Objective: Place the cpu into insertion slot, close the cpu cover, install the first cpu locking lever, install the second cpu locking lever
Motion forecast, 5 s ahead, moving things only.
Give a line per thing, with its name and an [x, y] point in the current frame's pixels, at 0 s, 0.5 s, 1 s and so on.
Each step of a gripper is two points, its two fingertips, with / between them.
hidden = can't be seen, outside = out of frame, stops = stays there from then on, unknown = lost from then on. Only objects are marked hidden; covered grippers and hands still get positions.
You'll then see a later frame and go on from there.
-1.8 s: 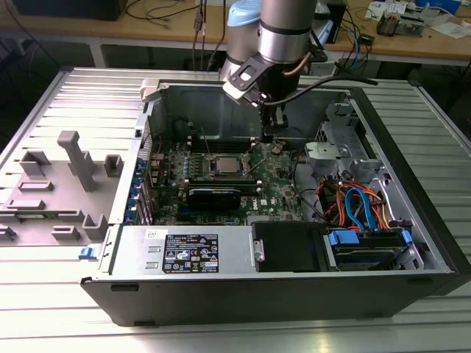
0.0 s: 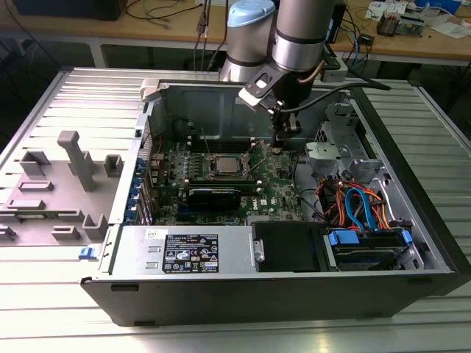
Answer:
gripper: [277, 146]/[277, 145] [278, 146]/[278, 146] [278, 149]/[278, 149] [277, 152]/[277, 152] [271, 152]/[271, 152] [269, 152]/[269, 152] [266, 152]/[266, 151] [266, 152]/[266, 151] [265, 152]/[265, 151] stops

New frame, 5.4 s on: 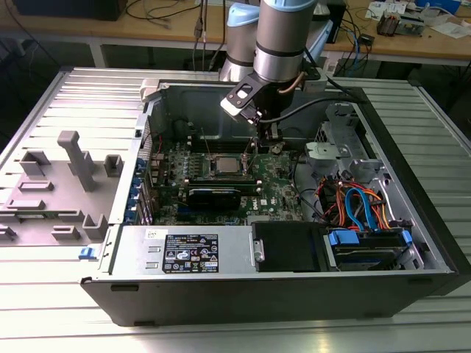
metal CPU socket cover: [249, 153] [248, 153] [248, 153] [247, 152] [246, 152] [246, 152] [245, 152] [245, 152] [244, 152] [239, 156] [233, 160]
gripper: [262, 152]/[262, 152] [262, 152]/[262, 152] [260, 152]/[260, 152] [258, 152]/[258, 151] [257, 152]/[257, 151] [256, 152]/[256, 151] [255, 152]/[255, 151] stops

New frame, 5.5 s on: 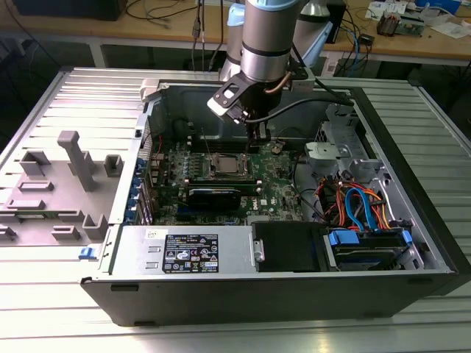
thin metal CPU locking lever: [246, 160] [245, 160] [244, 160] [243, 160] [242, 160] [242, 160] [242, 160] [241, 160] [239, 160] [237, 162] [236, 162]
gripper: [252, 152]/[252, 151] [252, 152]/[252, 151] [249, 152]/[249, 152] [246, 152]/[246, 152] [245, 152]/[245, 152] [245, 152]/[245, 152] [244, 152]/[244, 152] [243, 152]/[243, 152] [239, 152]/[239, 152] [234, 154]/[234, 154] [232, 157]/[232, 156]

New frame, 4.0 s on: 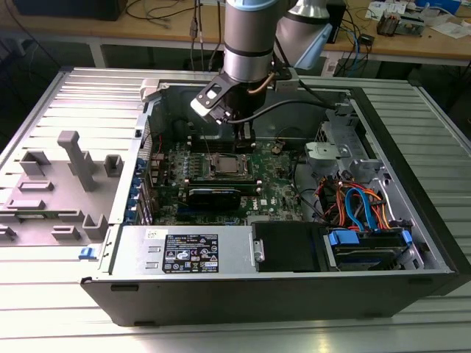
thin metal CPU locking lever: [239, 160] [237, 162] [236, 162] [235, 163] [234, 164] [231, 167] [228, 170] stops
gripper: [239, 152]/[239, 152] [234, 154]/[234, 154] [232, 157]/[232, 156] [230, 157]/[230, 157] [228, 158]/[228, 158] [224, 159]/[224, 159] [217, 165]/[217, 164] [217, 165]/[217, 165] [217, 165]/[217, 165] [217, 163]/[217, 163] [220, 163]/[220, 163]

